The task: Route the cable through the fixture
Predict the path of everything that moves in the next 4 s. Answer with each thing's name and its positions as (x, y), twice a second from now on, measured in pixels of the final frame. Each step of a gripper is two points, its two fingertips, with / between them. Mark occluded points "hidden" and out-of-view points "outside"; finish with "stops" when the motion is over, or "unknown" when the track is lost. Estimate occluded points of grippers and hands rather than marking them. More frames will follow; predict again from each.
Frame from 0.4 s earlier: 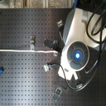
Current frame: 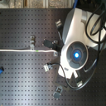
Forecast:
white cable: (55, 51) (54, 49) (53, 47) (53, 45) stops
robot's right gripper: (66, 55)/(66, 53) (61, 48)/(61, 47) (57, 47)/(57, 46) (54, 47)/(54, 46) (53, 49)/(53, 48) (53, 49)/(54, 48) (51, 48)/(51, 47) (51, 49)/(51, 48) (51, 50)/(52, 49)

